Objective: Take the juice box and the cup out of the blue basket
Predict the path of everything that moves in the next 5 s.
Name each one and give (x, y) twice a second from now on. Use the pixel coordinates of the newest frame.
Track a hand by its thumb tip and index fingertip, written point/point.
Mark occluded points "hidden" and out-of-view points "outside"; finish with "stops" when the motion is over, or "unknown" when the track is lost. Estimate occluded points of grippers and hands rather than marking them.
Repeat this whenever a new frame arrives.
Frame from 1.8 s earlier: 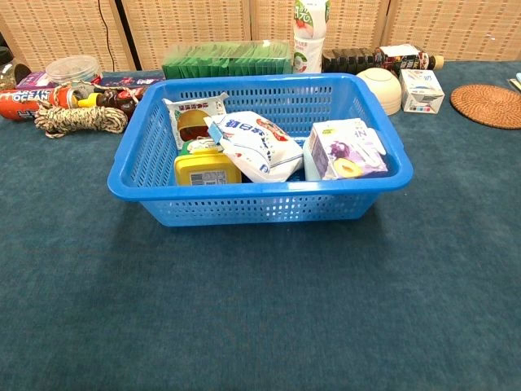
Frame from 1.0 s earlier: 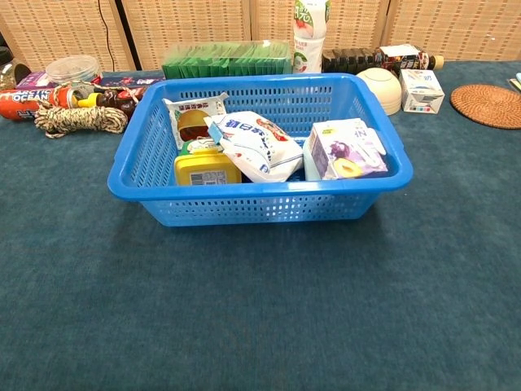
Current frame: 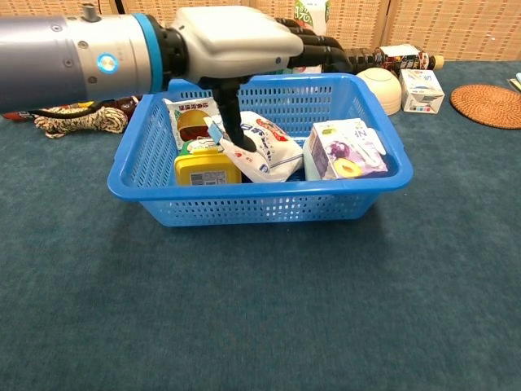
purple juice box: (348, 152) (348, 152) (348, 152) (350, 147) (351, 128) (332, 65) (230, 53) (126, 70) (79, 123) (76, 157) (72, 165)
light blue cup with handle: (335, 165) (335, 165) (335, 165) (335, 162) (335, 155) (341, 138) (347, 147) stops
white sugar bag: (256, 147) (256, 147) (256, 147) (257, 147) (263, 149) (283, 156) stops
five-fingered robot hand: (253, 149)/(350, 68) (297, 167)/(394, 97) (318, 174)/(412, 107) (324, 167)/(391, 115) (328, 147)/(373, 106) (308, 86)/(350, 38) (213, 73)/(247, 25) (114, 88)/(140, 44) (70, 138)/(99, 92) (70, 148)/(107, 77) (128, 124)/(181, 38)

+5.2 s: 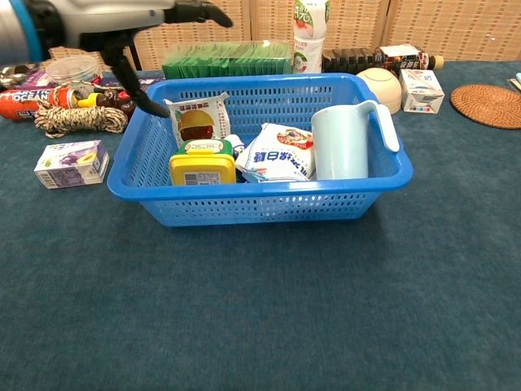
light blue cup with handle: (347, 147) (347, 147) (347, 147) (347, 147) (346, 146) (343, 138) (326, 101) (239, 45) (98, 65) (30, 140) (35, 181)
five-fingered robot hand: (168, 114)/(230, 25) (282, 148)/(356, 68) (344, 152)/(417, 74) (370, 132)/(421, 84) (373, 128)/(403, 105) (372, 108)/(385, 101) (342, 60)/(357, 52) (236, 0)/(254, 0) (86, 19)/(104, 15) (8, 99)/(31, 79) (25, 171)/(62, 104)

